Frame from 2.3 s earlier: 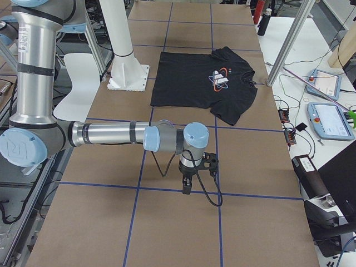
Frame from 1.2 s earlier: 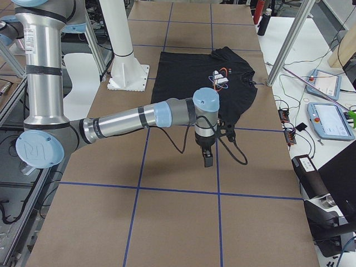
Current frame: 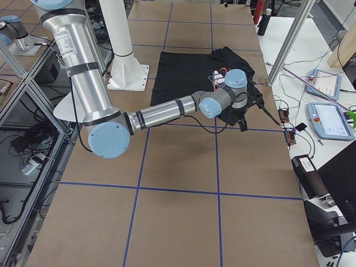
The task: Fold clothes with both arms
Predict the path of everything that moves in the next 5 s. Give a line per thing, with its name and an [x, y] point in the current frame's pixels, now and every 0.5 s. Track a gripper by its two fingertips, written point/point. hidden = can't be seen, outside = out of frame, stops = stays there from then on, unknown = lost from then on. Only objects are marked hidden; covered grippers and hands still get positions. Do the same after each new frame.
robot's right gripper: [238, 113]/[242, 127] [231, 106]/[233, 118] [230, 113]/[232, 125] [232, 118]/[234, 127] [233, 121]/[235, 128] [234, 121]/[235, 126] [233, 122]/[233, 126] [233, 123]/[233, 124] [235, 112]/[235, 112] [232, 90]/[232, 90] [227, 84]/[227, 84]

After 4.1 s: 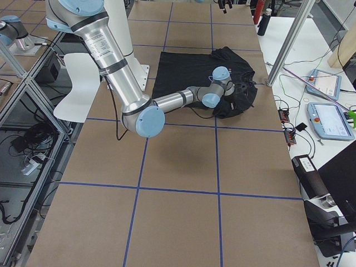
robot's left gripper: [231, 10]/[225, 14] [231, 10]/[225, 14] [231, 10]/[225, 14] [230, 11]/[225, 16] [231, 20]/[228, 25] [228, 35]/[227, 40] [228, 44]/[228, 48] [227, 47]/[226, 50] [226, 49]/[226, 49] [228, 48]/[228, 48] [231, 51]/[231, 51]
robot's right gripper: [235, 108]/[235, 108] [230, 87]/[230, 87] [227, 85]/[227, 85] [228, 84]/[227, 87] [232, 78]/[232, 87] [233, 89]/[235, 100] [232, 96]/[235, 108] stops

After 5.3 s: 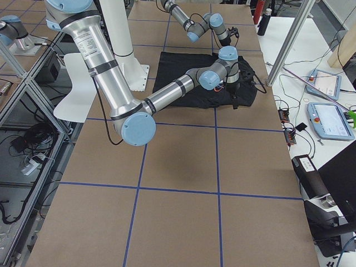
robot's left gripper: [232, 57]/[232, 57] [231, 59]/[231, 59] [229, 53]/[229, 57] [217, 42]/[216, 48] [198, 39]/[196, 43] [176, 45]/[174, 50] [162, 50]/[160, 54] [160, 51]/[159, 55] [160, 52]/[160, 56] [161, 53]/[160, 56] [161, 54]/[161, 55]
robot's right gripper: [232, 97]/[235, 108] [232, 97]/[235, 108] [230, 92]/[232, 103] [213, 84]/[213, 95] [182, 85]/[180, 96] [162, 86]/[159, 97] [159, 85]/[157, 96] stops

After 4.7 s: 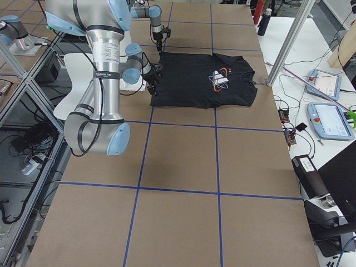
black printed t-shirt: [203, 81] [203, 81] [203, 81] [203, 81] [203, 81] [203, 81] [203, 81] [203, 80] [203, 80] [202, 78] [185, 76]
robot's left gripper: [161, 54]/[160, 56] [162, 54]/[162, 54] [162, 54]/[162, 54] [162, 54]/[162, 54] [162, 54]/[162, 54] [162, 54]/[162, 54] [162, 54]/[162, 54] [161, 53]/[161, 53] [161, 52]/[161, 53] [159, 44]/[159, 44] [153, 30]/[152, 30]
robot's right gripper: [159, 84]/[157, 95] [159, 84]/[157, 95] [157, 91]/[155, 102] [153, 99]/[151, 108] [151, 101]/[150, 107] [151, 103]/[150, 107] [151, 104]/[150, 106] [151, 105]/[150, 106] [152, 103]/[152, 103] [149, 92]/[149, 92] [131, 75]/[131, 75]

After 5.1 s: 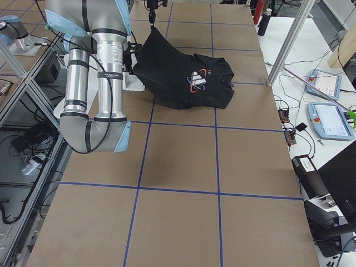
black printed t-shirt: [183, 76] [190, 77] [196, 78] [202, 80] [203, 80] [205, 81] stops
robot's left gripper: [152, 30]/[152, 30] [165, 40]/[165, 40] [191, 42]/[191, 43] [206, 39]/[206, 39] [217, 43]/[217, 44] [222, 50]/[222, 50] [222, 51]/[222, 51] [224, 49]/[224, 52] [220, 43]/[218, 49] [207, 41]/[205, 46] [193, 51]/[190, 55]
robot's right gripper: [132, 74]/[132, 74] [151, 76]/[151, 76] [174, 80]/[174, 80] [190, 77]/[190, 77] [203, 83]/[203, 83] [211, 92]/[211, 92] [214, 96]/[214, 96] [219, 96]/[218, 98] [221, 89]/[218, 98] [220, 86]/[217, 96] [219, 86]/[216, 96]

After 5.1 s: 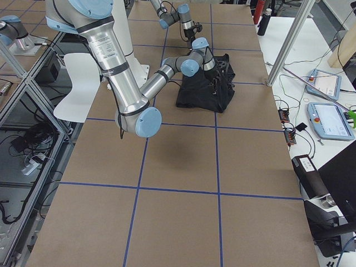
black printed t-shirt: [206, 83] [206, 82] [206, 82] [210, 77] [219, 70] [227, 63] stops
robot's left gripper: [192, 52]/[189, 56] [189, 55]/[187, 58] [190, 56]/[189, 56] [203, 47]/[203, 47] [231, 40]/[230, 40] [243, 38]/[243, 39] [243, 28]/[240, 34] [240, 25]/[236, 31] stops
robot's right gripper: [219, 86]/[216, 96] [219, 85]/[216, 95] [218, 85]/[215, 95] [217, 85]/[214, 95] [215, 84]/[213, 94] [214, 84]/[212, 93] [218, 79]/[215, 89] [219, 71]/[216, 81] [215, 74]/[212, 83] [211, 77]/[209, 84] [211, 79]/[209, 82]

